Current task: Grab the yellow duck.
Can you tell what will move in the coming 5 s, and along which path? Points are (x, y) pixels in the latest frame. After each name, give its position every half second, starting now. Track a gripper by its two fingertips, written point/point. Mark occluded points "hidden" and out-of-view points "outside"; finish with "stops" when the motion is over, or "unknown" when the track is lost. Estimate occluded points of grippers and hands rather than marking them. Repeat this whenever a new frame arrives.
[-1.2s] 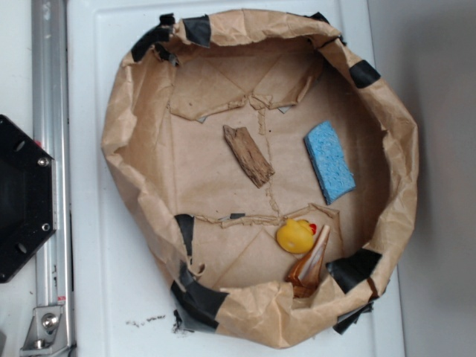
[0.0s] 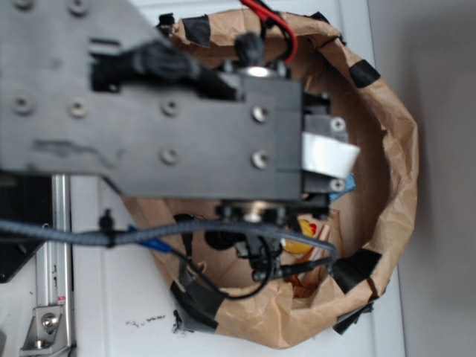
black robot gripper: (260, 251)/(259, 123) (271, 257)/(271, 135) (271, 250)/(280, 141) (276, 240)/(293, 144) (285, 248)/(304, 161) (287, 256)/(305, 174) (283, 264)/(299, 183) (280, 272)/(293, 192) (281, 277)/(293, 198) (280, 275)/(296, 198) (278, 274)/(295, 199)

